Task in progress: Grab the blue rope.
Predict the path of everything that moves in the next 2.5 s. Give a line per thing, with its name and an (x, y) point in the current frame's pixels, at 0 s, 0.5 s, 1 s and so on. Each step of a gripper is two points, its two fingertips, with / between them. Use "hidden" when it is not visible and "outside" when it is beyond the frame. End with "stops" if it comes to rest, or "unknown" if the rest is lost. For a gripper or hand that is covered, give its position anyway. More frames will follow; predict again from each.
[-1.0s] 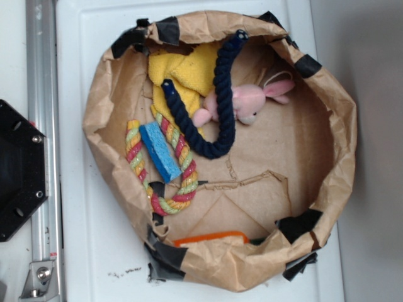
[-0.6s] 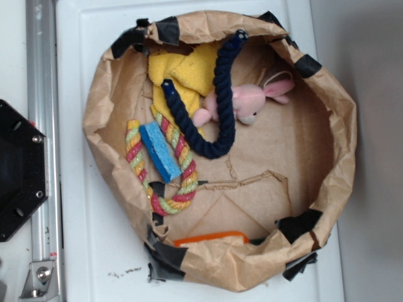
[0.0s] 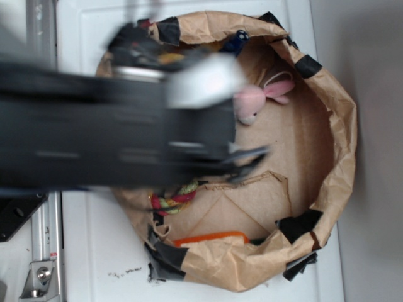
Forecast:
dark blue rope: (212, 108) (212, 108) (212, 108) (211, 108) (205, 107) (222, 131)
black robot gripper: (267, 150)/(230, 88) (235, 112)/(257, 82) (211, 90)/(243, 83) (215, 82)/(239, 82) (215, 88)/(236, 88) (232, 99)/(248, 107)

